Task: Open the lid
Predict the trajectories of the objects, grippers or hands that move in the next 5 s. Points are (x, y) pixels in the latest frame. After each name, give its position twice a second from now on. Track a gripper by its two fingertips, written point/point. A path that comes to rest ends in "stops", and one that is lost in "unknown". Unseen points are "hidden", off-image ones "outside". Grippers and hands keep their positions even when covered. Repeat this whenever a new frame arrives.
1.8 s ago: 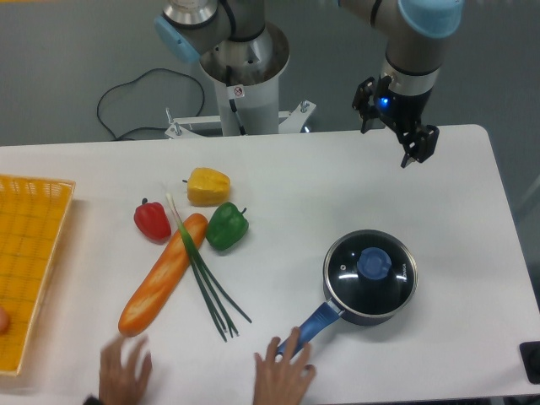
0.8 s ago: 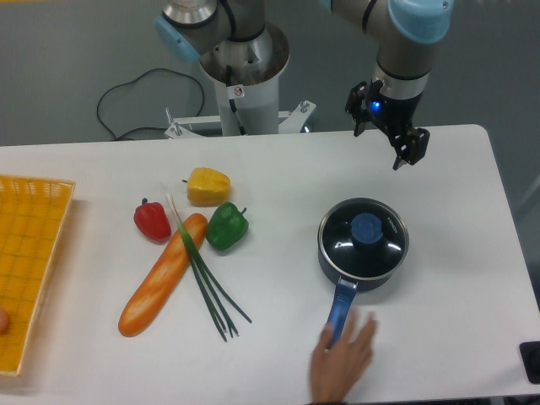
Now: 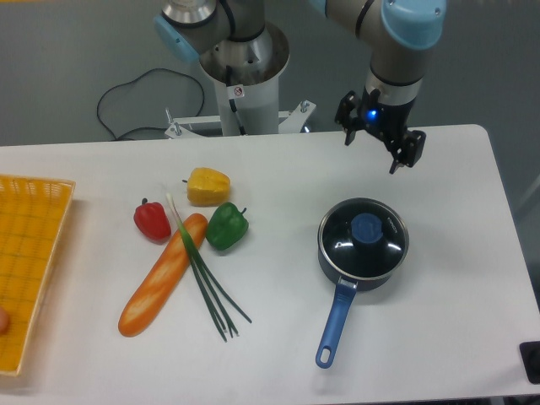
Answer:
gripper: (396, 167)/(354, 142) (382, 177)/(341, 151) (378, 192)/(338, 165) (371, 195)/(332, 168) (375, 202)/(342, 171) (366, 229)/(340, 192) (368, 241)/(346, 202) (374, 249)/(352, 211) (379, 247)/(359, 208) stops

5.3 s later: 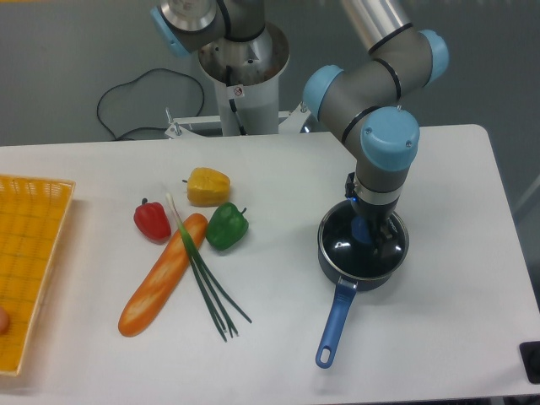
glass lid with blue knob: (364, 239) (364, 239) (364, 239) (363, 238) (363, 237) (364, 234) (364, 231) (365, 220) (366, 206) (367, 199) (367, 198)
gripper: (377, 250)/(357, 211) (376, 250)/(356, 211) (376, 249)/(358, 211) (375, 247)/(359, 213) (373, 245)/(359, 217) (371, 244)/(359, 218) (373, 239)/(359, 212) (377, 227)/(362, 200) (377, 213)/(361, 186) (382, 202)/(363, 177) (382, 203)/(363, 177)

